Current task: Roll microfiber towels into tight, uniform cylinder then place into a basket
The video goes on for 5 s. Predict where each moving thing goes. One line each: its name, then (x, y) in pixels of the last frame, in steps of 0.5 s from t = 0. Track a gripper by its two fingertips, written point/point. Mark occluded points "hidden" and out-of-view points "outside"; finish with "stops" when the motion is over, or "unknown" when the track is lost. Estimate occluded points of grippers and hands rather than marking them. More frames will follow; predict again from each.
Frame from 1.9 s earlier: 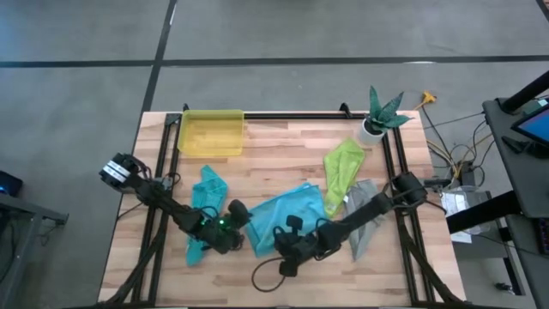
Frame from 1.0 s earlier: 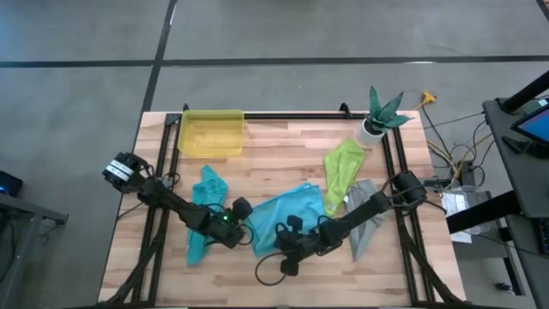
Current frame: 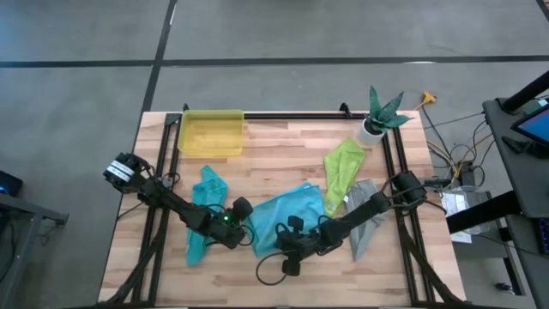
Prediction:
robot's left gripper: (249, 209)/(249, 209) (246, 208)/(246, 208) (242, 207)/(242, 207) (243, 206)/(243, 206) (243, 204)/(240, 207) (244, 219)/(242, 223) (254, 239)/(252, 242) (258, 243)/(255, 247) (260, 246)/(257, 249) stops
robot's right gripper: (276, 247)/(276, 246) (279, 247)/(279, 246) (279, 247)/(279, 247) (279, 251)/(280, 250) (281, 256)/(281, 256) (281, 253)/(281, 251) (281, 251)/(281, 245) (283, 252)/(283, 247) (283, 251)/(283, 246) (285, 247)/(286, 243) (287, 245)/(288, 242)

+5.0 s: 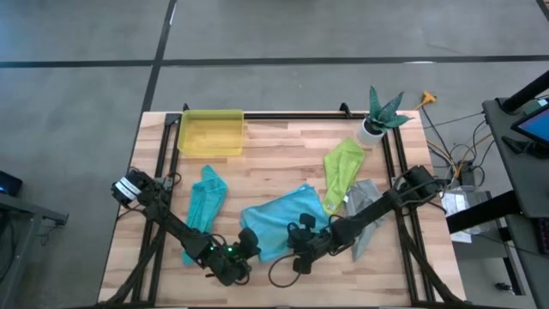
light blue microfiber towel: (285, 221) (283, 225) (280, 229) stops
robot's left gripper: (261, 250)/(261, 250) (258, 259)/(258, 259) (254, 267)/(254, 267) (249, 264)/(249, 264) (247, 270)/(247, 270) (247, 250)/(247, 250) (258, 260)/(258, 260) (263, 267)/(260, 272) (263, 268)/(258, 274) (262, 267)/(257, 273) (251, 269)/(250, 270)
robot's right gripper: (287, 245)/(288, 242) (289, 245)/(289, 241) (289, 245)/(290, 242) (294, 245)/(295, 241) (294, 245)/(295, 242) (294, 247)/(295, 243) (318, 238)/(317, 235) (330, 234)/(329, 228) (328, 231)/(328, 227) (329, 236)/(328, 232) (324, 244)/(324, 239)

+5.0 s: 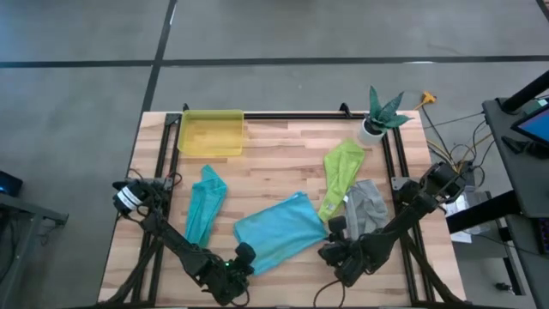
light blue microfiber towel: (280, 233) (278, 235) (276, 237) (275, 238) (277, 243) (281, 250) stops
robot's left gripper: (251, 269)/(250, 270) (248, 272)/(248, 272) (245, 275)/(245, 275) (246, 275)/(246, 275) (246, 274)/(246, 274) (239, 280)/(239, 280) (241, 292)/(241, 292) (245, 287)/(243, 292) (251, 283)/(247, 291) (249, 284)/(247, 287) (247, 284)/(247, 284)
robot's right gripper: (324, 244)/(324, 239) (324, 244)/(323, 240) (322, 247)/(320, 242) (319, 240)/(318, 236) (321, 253)/(321, 253) (326, 262)/(326, 262) (325, 264)/(325, 264) (321, 263)/(321, 263) stops

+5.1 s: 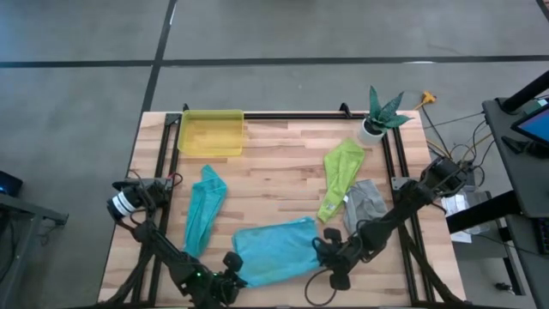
robot's left gripper: (247, 284)/(247, 284) (244, 275)/(244, 275) (243, 269)/(243, 269) (245, 276)/(245, 276) (240, 264)/(240, 264) stops
robot's right gripper: (320, 266)/(320, 266) (319, 260)/(319, 260) (322, 262)/(322, 262) (315, 279)/(315, 279) (321, 267)/(321, 267) (325, 271)/(325, 271) (322, 275)/(322, 275) (326, 276)/(326, 276) stops

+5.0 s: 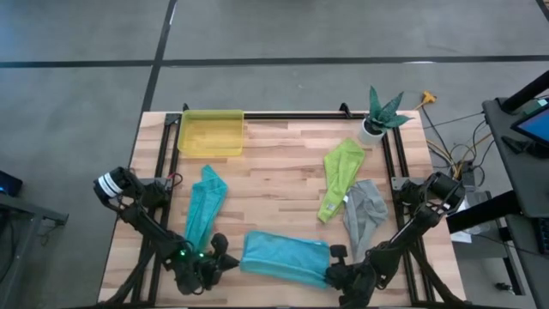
robot's left gripper: (239, 263)/(238, 264) (255, 250)/(254, 251) (262, 269)/(261, 271) (261, 269)/(260, 270) (254, 270)/(253, 271) (253, 265)/(252, 266) (249, 255)/(249, 256) (249, 253)/(248, 255) (252, 253)/(251, 254) (253, 252)/(252, 254) (249, 258)/(248, 260)
robot's right gripper: (324, 280)/(323, 278) (323, 279)/(323, 277) (323, 279)/(323, 277) (323, 279)/(323, 277) (321, 289)/(319, 276) (324, 281)/(323, 267) (326, 283)/(324, 269) (324, 281)/(325, 268) (323, 282)/(324, 269) (325, 280)/(326, 267) (324, 281)/(324, 272)

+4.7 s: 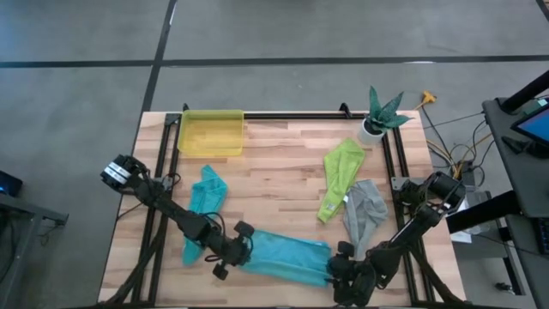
robot's right gripper: (325, 279)/(326, 269) (323, 282)/(323, 276) (323, 280)/(323, 280) (320, 281)/(320, 281) (319, 276)/(319, 276) stops

